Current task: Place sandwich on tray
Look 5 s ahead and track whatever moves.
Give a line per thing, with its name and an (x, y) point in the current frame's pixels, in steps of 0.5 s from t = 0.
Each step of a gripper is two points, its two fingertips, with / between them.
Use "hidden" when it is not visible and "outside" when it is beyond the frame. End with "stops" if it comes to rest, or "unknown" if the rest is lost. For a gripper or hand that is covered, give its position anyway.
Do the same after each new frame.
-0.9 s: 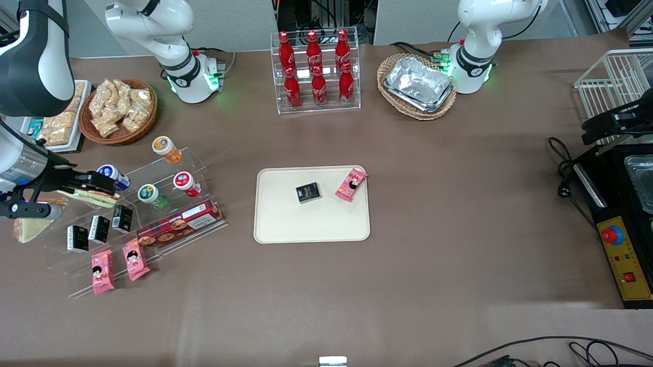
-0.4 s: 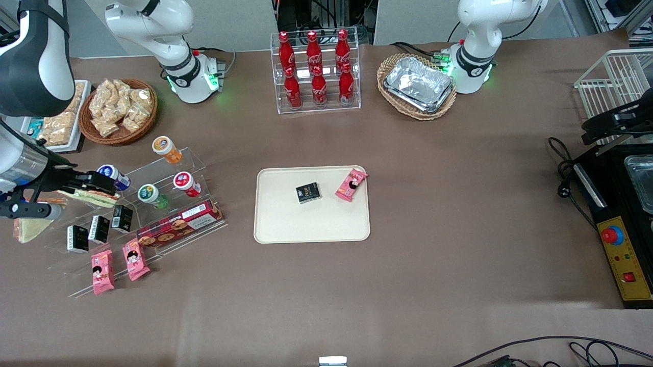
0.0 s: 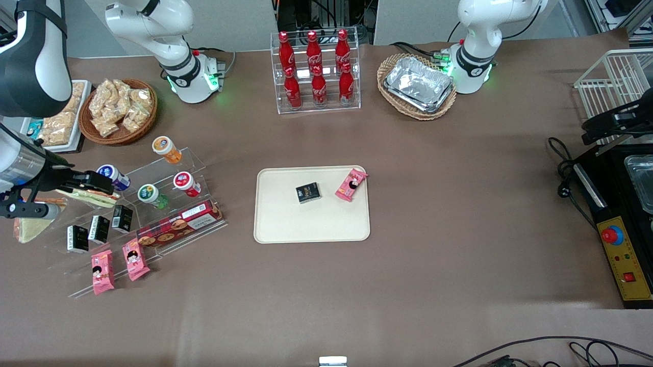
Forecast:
wrapped triangular sandwich: (37, 217) (37, 217) (37, 217) (37, 217) (37, 217) (37, 217) (37, 217) (27, 220) (29, 226) (87, 237) (182, 228)
gripper: (75, 189)/(111, 192) (32, 171)/(66, 179) outside/(17, 187) outside/(13, 203) outside/(21, 212) (18, 203)/(38, 219) (28, 207)/(41, 217) (19, 211)/(31, 219) (9, 213)/(25, 217) (75, 228)/(93, 223) (166, 221)/(181, 208)

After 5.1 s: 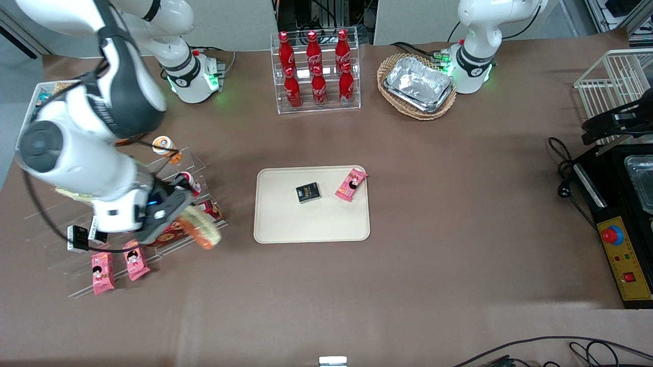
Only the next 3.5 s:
wrapped triangular sandwich: (198, 226) (263, 216) (295, 215) (304, 220) stops
gripper: (177, 219)/(191, 205) (243, 211)/(250, 195) (289, 211)/(291, 196) (296, 222)/(297, 208) (298, 229)/(300, 207) (292, 234)/(302, 207) (209, 235)/(236, 210) (140, 202)/(180, 189)

